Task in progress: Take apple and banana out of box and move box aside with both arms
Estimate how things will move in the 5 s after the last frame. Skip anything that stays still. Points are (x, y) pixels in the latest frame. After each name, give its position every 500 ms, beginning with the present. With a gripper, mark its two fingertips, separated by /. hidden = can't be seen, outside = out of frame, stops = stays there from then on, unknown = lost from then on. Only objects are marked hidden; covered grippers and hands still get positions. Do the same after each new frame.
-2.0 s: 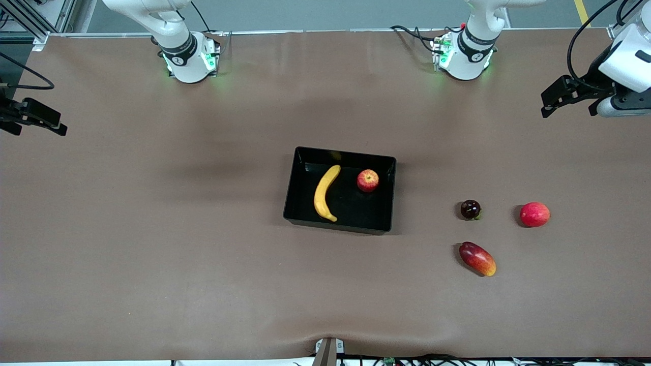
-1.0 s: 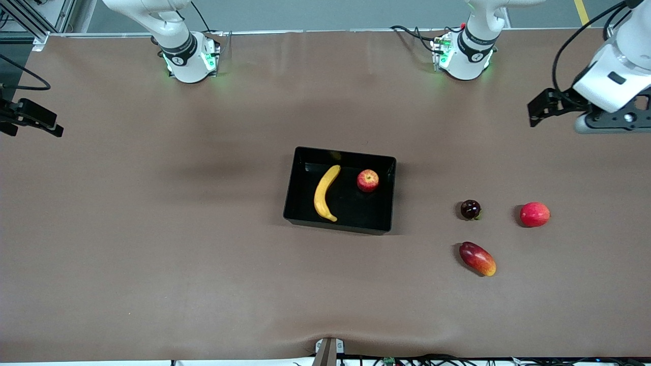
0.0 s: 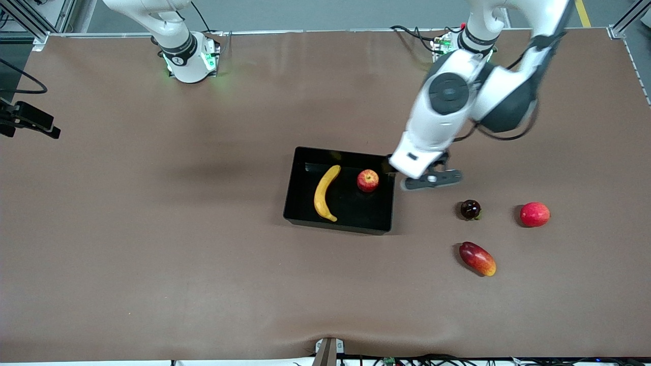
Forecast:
red apple: (368, 180) hidden hidden (368, 180) (369, 180) (371, 180) (389, 181) (422, 182) hidden hidden (533, 262)
robot's left gripper: (392, 174)/(424, 169) (365, 179)/(395, 174) (353, 182)/(381, 177) (349, 180)/(376, 175) (352, 182)/(378, 177) (359, 182)/(379, 178) (367, 185)/(390, 179) (430, 195)/(458, 192) (487, 212)/(514, 210) (515, 240)/(541, 239) (521, 252)/(545, 258)

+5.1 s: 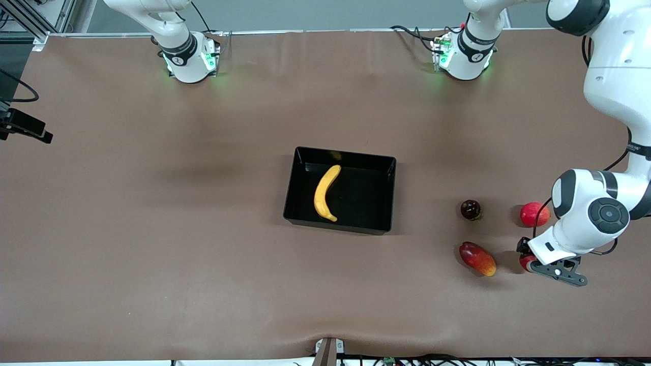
yellow banana: (324, 193) (324, 193) (324, 193) (324, 193) (324, 193) (324, 193) (324, 193) (324, 193) (325, 194) (330, 199) (335, 202)
robot's left gripper: (524, 256)/(548, 264) (524, 261)/(549, 269) (526, 246)/(561, 257) (478, 221)/(512, 229) (396, 193)/(428, 197) (337, 182)/(367, 187) (315, 185)/(342, 191) (309, 188)/(334, 194) (311, 190)/(331, 196) (318, 198)/(328, 201) (327, 205)/(338, 207)

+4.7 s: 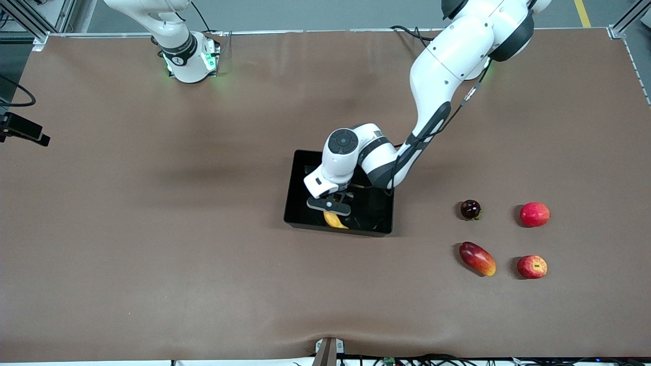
yellow banana: (334, 202) (336, 201) (392, 206) (447, 210) (496, 214) (500, 221) (503, 227) (498, 230) stops
black box: (340, 193) (340, 196) (340, 196) (340, 196) (340, 196) (340, 196) (340, 196) (340, 197) (339, 199) (319, 195) (256, 198)
robot's left gripper: (324, 204)/(334, 207) (326, 200)/(337, 202) (367, 198)/(380, 200) (426, 202)/(439, 207) (486, 207)/(498, 213) (498, 214)/(509, 220) (493, 222)/(503, 228) (487, 225)/(497, 230) (487, 224)/(507, 234) (503, 225)/(531, 238) (531, 212)/(566, 223)
robot's right gripper: (6, 138)/(46, 142) (6, 139)/(46, 143) (28, 154)/(67, 157) (88, 166)/(123, 163) (148, 175)/(179, 175) (226, 174)/(257, 179) (268, 184)/(296, 190) (282, 193)/(300, 198) (290, 194)/(292, 194) (270, 187)/(271, 187) (207, 197)/(208, 197)

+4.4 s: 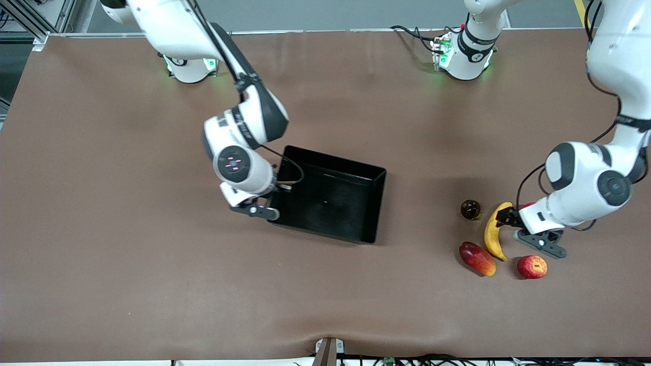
black box: (328, 194) (265, 198) (203, 201) (166, 203) (147, 204) stops
robot's left gripper: (498, 226)/(526, 239) (526, 214)/(559, 226) (561, 181)/(603, 186) (546, 158)/(590, 158) (580, 154)/(625, 150) (561, 138)/(606, 131) (550, 134)/(593, 128) stops
robot's right gripper: (276, 188)/(278, 188) (218, 195)/(219, 196) (147, 202)/(148, 202) (98, 200)/(100, 200) (88, 201)/(90, 201) (87, 202)/(95, 203) (73, 226)/(101, 223) (64, 231)/(100, 221) (45, 189)/(84, 181) (51, 142)/(88, 140) (39, 126)/(79, 126)

